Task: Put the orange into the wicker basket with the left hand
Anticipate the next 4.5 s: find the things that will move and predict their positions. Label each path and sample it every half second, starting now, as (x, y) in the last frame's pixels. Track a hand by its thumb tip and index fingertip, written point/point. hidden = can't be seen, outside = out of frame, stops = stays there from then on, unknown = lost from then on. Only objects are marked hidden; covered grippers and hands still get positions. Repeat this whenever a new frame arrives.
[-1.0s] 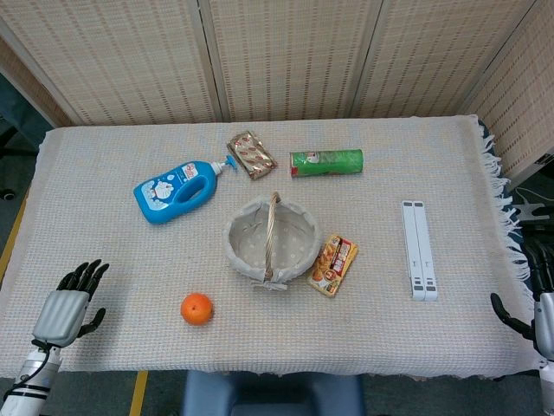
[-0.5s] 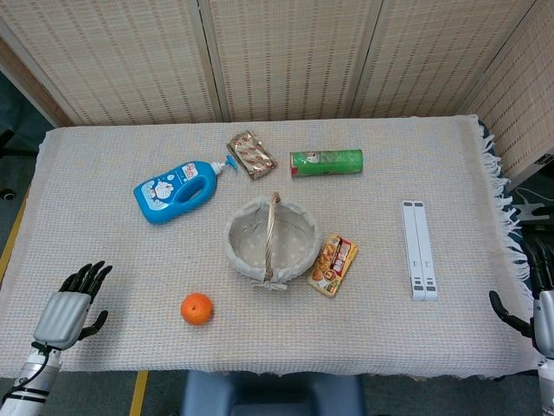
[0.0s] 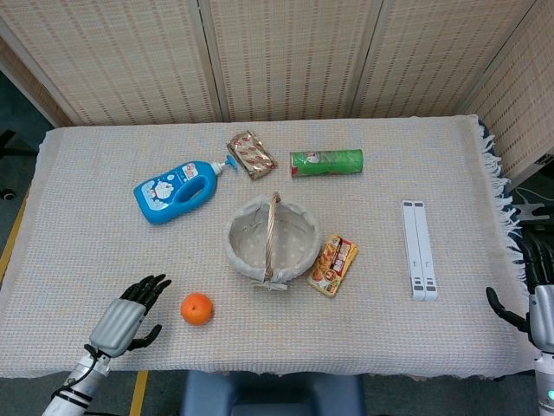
orange: (197, 309) (197, 309) (198, 309) (200, 300) (204, 278) (223, 245) (227, 219) (229, 205) (263, 231) (287, 228)
cloth-lined wicker basket: (272, 241) (272, 241) (272, 241) (272, 241) (272, 241) (283, 234) (289, 231) stops
left robot hand: (159, 326)/(171, 281) (187, 328)/(199, 285) (193, 326)/(205, 287) (196, 315)/(207, 279) (201, 294)/(211, 257) (217, 259)/(229, 225) (221, 231)/(233, 199) (222, 218)/(235, 184) (257, 244)/(270, 210) (243, 244)/(259, 206)

